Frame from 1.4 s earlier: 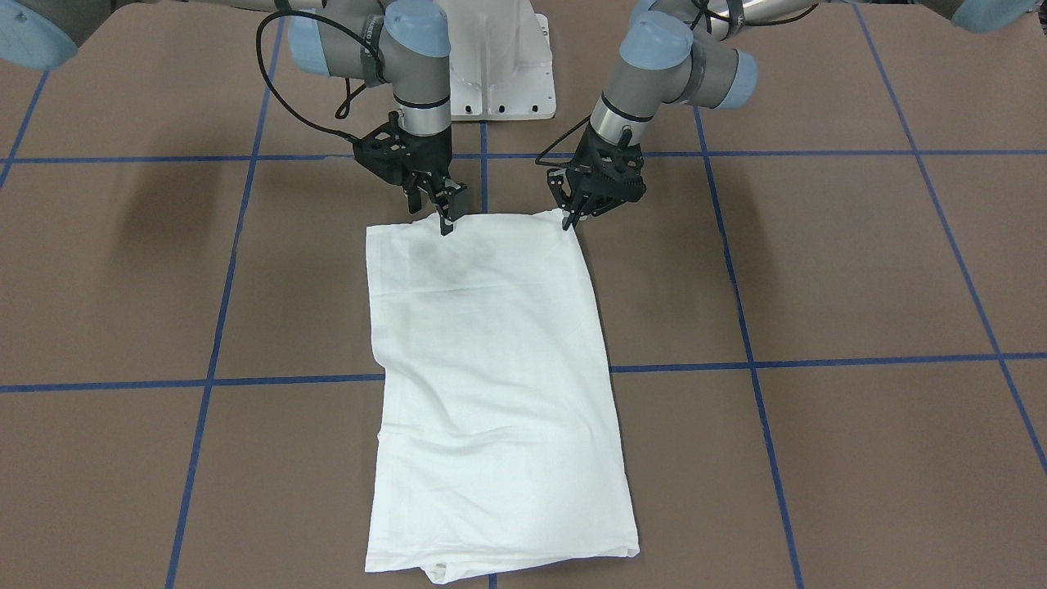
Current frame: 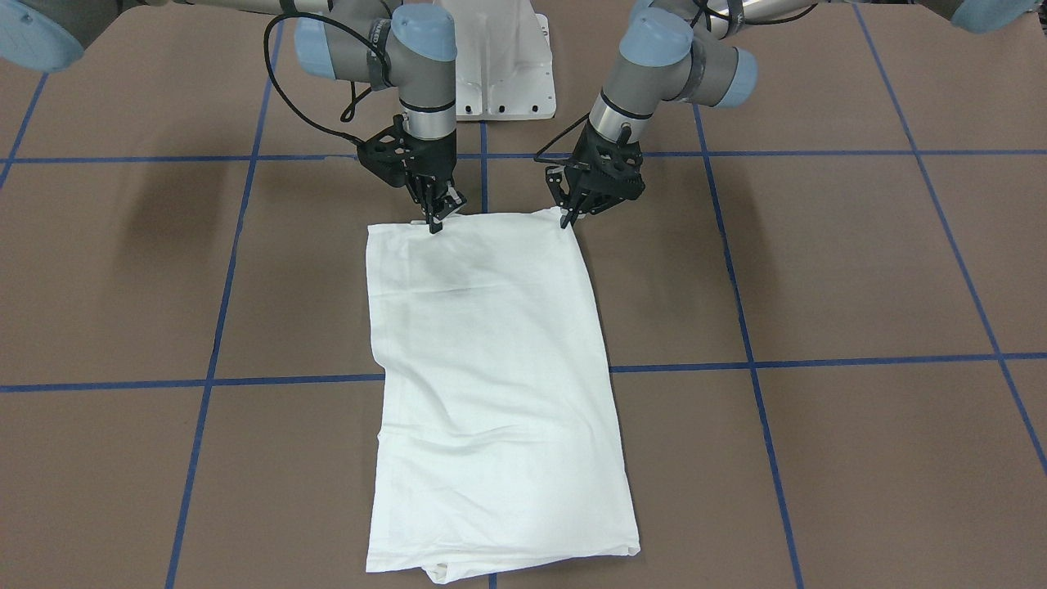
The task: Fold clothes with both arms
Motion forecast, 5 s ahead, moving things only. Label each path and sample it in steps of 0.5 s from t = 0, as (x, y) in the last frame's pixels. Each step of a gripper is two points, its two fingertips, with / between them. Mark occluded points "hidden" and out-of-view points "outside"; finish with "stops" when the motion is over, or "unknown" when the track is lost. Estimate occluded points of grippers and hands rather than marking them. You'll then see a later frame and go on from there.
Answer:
white cloth: (494, 398) (489, 346) (484, 295) (481, 269) (481, 303) (482, 330) (485, 345) stops
robot's left gripper: (565, 227)/(564, 226) (554, 196)/(553, 196) (559, 109)/(558, 109) (561, 151)/(559, 150) (578, 244)/(576, 244) (567, 328)/(566, 327) (576, 366)/(574, 366) (634, 390)/(584, 376) (698, 404)/(631, 378) (706, 407)/(639, 381) (716, 409)/(648, 384)
robot's right gripper: (435, 231)/(434, 231) (419, 182)/(418, 181) (412, 93)/(411, 92) (407, 145)/(406, 144) (411, 252)/(410, 251) (415, 295)/(414, 295) (417, 319)/(416, 318) (439, 350)/(403, 330) (492, 366)/(440, 336) (515, 372)/(474, 339) (524, 379)/(491, 348)

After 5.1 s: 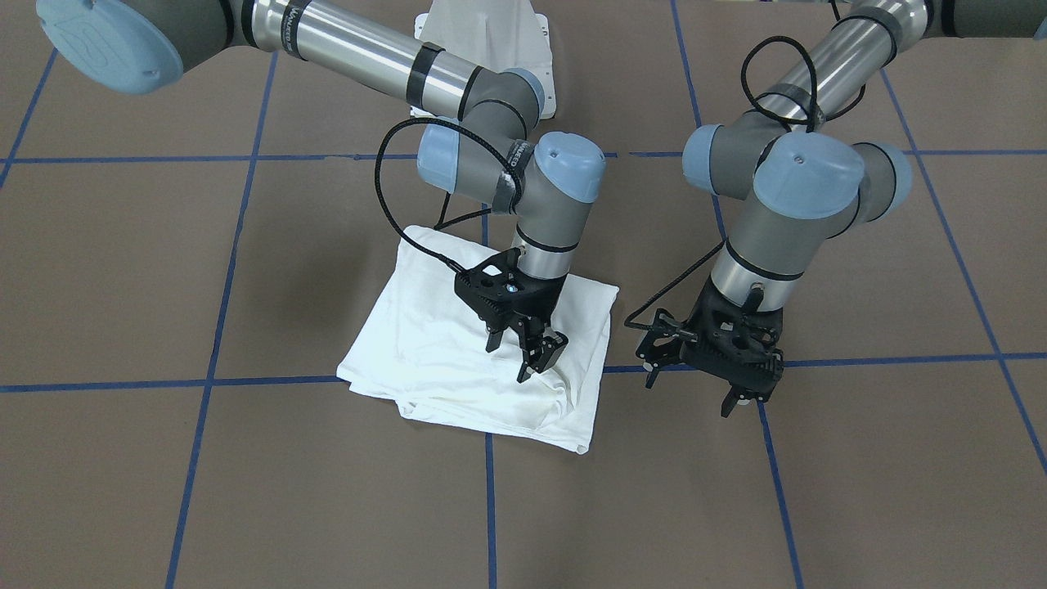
white cloth: (483, 342) (479, 350) (476, 357) (473, 365) stops
robot's left gripper: (721, 411)/(653, 385) (759, 419)/(688, 388) (761, 419)/(691, 388) (761, 419)/(691, 388) (762, 419)/(692, 388) (766, 395)/(696, 363) (887, 350)/(810, 315) outside/(1008, 262) outside outside outside
robot's right gripper: (521, 379)/(492, 352) (520, 384)/(499, 364) (505, 383)/(504, 382) (467, 422)/(467, 422) (467, 438)/(454, 428) (454, 434)/(396, 408) (203, 369)/(115, 362) outside outside outside outside

